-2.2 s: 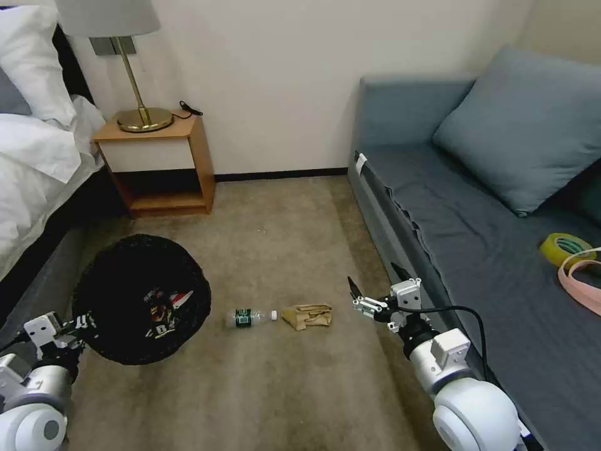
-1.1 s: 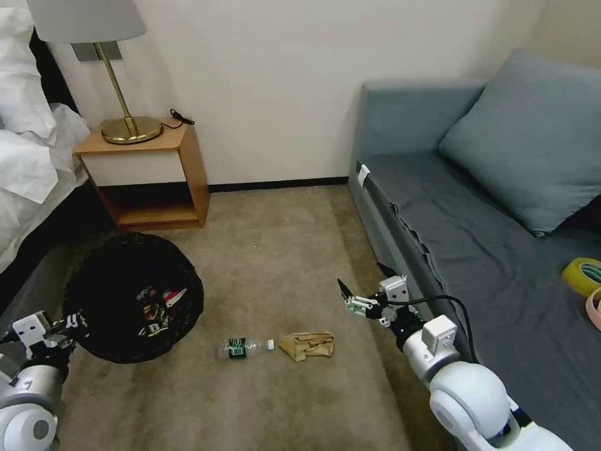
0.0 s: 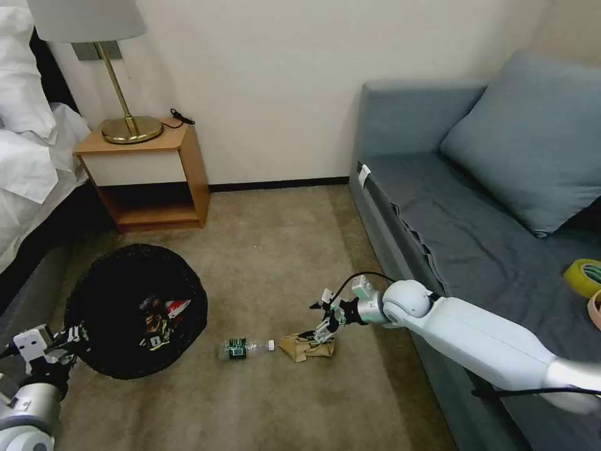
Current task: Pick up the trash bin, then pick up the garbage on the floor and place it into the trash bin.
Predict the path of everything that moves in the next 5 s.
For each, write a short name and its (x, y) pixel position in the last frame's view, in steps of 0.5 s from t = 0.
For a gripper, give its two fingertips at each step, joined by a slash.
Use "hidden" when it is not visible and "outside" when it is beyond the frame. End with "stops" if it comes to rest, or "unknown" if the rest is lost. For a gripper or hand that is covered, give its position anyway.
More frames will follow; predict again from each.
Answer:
trash bin with black liner: (136, 311) (124, 321) (121, 322) (127, 319) (133, 319) (146, 321) (159, 322) (166, 322) (167, 322) (163, 326) (156, 321)
crumpled brown paper bag: (306, 346) (306, 346) (306, 346) (306, 350) (316, 346) (232, 320) (149, 294) (114, 291) (150, 325) (178, 319) (174, 314)
robot's left gripper: (83, 315)/(84, 315) (69, 325)/(70, 325) (67, 327)/(68, 327) (74, 323)/(75, 322) (81, 324)/(82, 323) (100, 325)/(100, 325) (116, 324)/(116, 324) (116, 320)/(117, 320) (118, 320)/(119, 320) (113, 328)/(113, 328) (101, 323)/(102, 323)
robot's right gripper: (314, 310)/(302, 338) (322, 331)/(315, 359) (306, 340)/(298, 366) (305, 346)/(301, 357) (312, 339)/(312, 339) (321, 273)/(321, 273) (213, 220)/(213, 220) (103, 291)/(103, 291) (140, 307)/(138, 310) (170, 295)/(158, 316) (293, 194)/(258, 223)

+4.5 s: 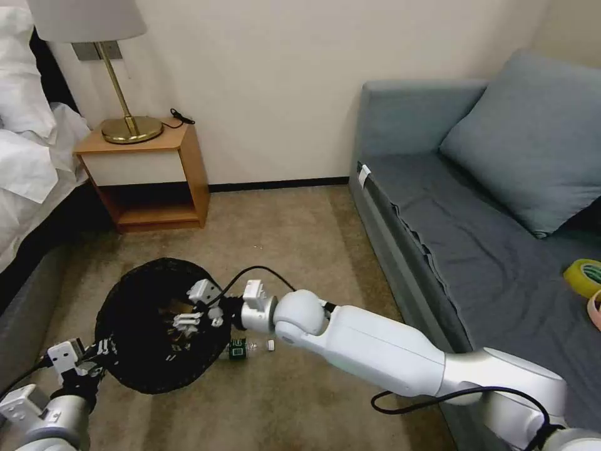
trash bin with black liner: (163, 326) (156, 321) (152, 321) (151, 322) (152, 319) (147, 320) (141, 320) (134, 321) (122, 326) (108, 332) (102, 334)
crumpled brown paper bag: (178, 319) (174, 314) (171, 313) (170, 313) (172, 311) (167, 313) (163, 312) (156, 313) (145, 316) (134, 320) (128, 321)
clear plastic bottle with green label: (246, 349) (246, 349) (246, 349) (246, 349) (246, 349) (246, 349) (245, 353) (243, 361) (242, 371) stops
robot's left gripper: (113, 328)/(113, 328) (101, 323)/(102, 323) (104, 323)/(105, 323) (101, 326)/(102, 325) (102, 322)/(103, 322) (98, 325)/(99, 324) (91, 324)/(92, 324) (84, 326)/(85, 325) (67, 330)/(68, 330) (51, 336)/(52, 335) (49, 338)/(50, 337)
robot's right gripper: (170, 295)/(158, 316) (293, 194)/(258, 223) (347, 211)/(308, 235) (349, 220)/(310, 243) (354, 221)/(314, 245) (351, 221)/(312, 246) (343, 222)/(305, 247) (332, 226)/(295, 251) (303, 223)/(271, 251) (256, 275)/(239, 312) (232, 341)/(220, 377)

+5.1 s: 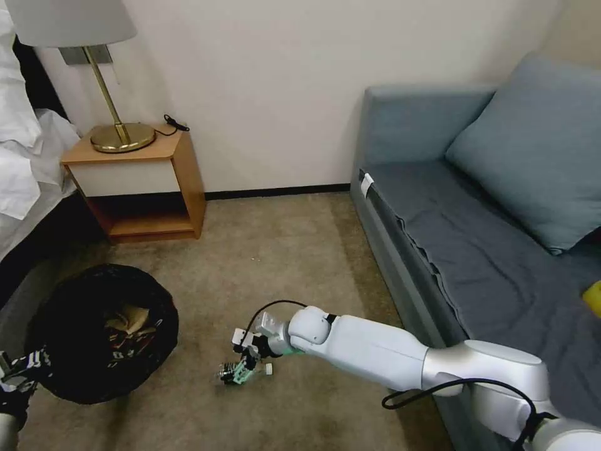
trash bin with black liner: (101, 334) (100, 330) (103, 332) (113, 333) (124, 334) (142, 332) (169, 326) (176, 329) (181, 330) stops
crumpled brown paper bag: (128, 320) (127, 317) (131, 319) (139, 322) (148, 324) (164, 323) (188, 318) (196, 319) stops
clear plastic bottle with green label: (241, 373) (241, 373) (242, 373) (246, 336) (250, 299) (229, 264) (179, 249) (159, 311) (153, 344) (167, 333) (182, 346)
robot's left gripper: (45, 338)/(46, 338) (43, 333)/(44, 332) (49, 335)/(49, 334) (50, 339)/(51, 339) (62, 338)/(63, 337) (94, 330)/(95, 329) (123, 325)/(124, 324) (128, 326)/(129, 325) (135, 326)/(136, 325) stops
robot's right gripper: (236, 344)/(225, 379) (251, 354)/(241, 386) (257, 353)/(248, 384) (254, 360)/(250, 374) (260, 335)/(256, 343) (256, 230)/(249, 236) (199, 262)/(192, 273) (195, 295)/(189, 306) (169, 353)/(165, 364) (189, 338)/(185, 347) (209, 313)/(197, 346)

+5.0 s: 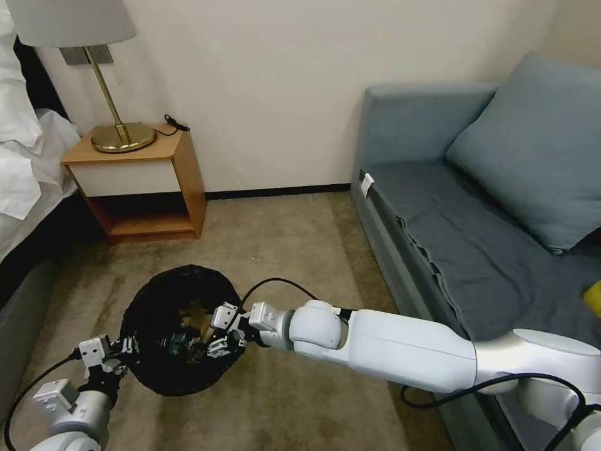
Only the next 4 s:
trash bin with black liner: (183, 331) (186, 332) (201, 336) (204, 349) (201, 339) (205, 337) stops
crumpled brown paper bag: (200, 319) (205, 319) (220, 328) (222, 344) (217, 338) stops
clear plastic bottle with green label: (182, 346) (193, 344) (214, 352) (216, 365) (212, 355) stops
robot's left gripper: (136, 325)/(137, 325) (139, 328)/(140, 328) (156, 337)/(156, 337) (160, 356)/(160, 355) (147, 359)/(160, 347) (115, 367)/(149, 340) (106, 309)/(152, 297) (174, 293)/(222, 290) (171, 291)/(220, 287)
robot's right gripper: (209, 313)/(197, 346) (233, 277)/(217, 320) (293, 219)/(264, 253) (353, 219)/(317, 244) (396, 232)/(353, 241) (412, 245)/(368, 249) (442, 252)/(393, 254) (452, 268)/(401, 269) (449, 267)/(398, 268)

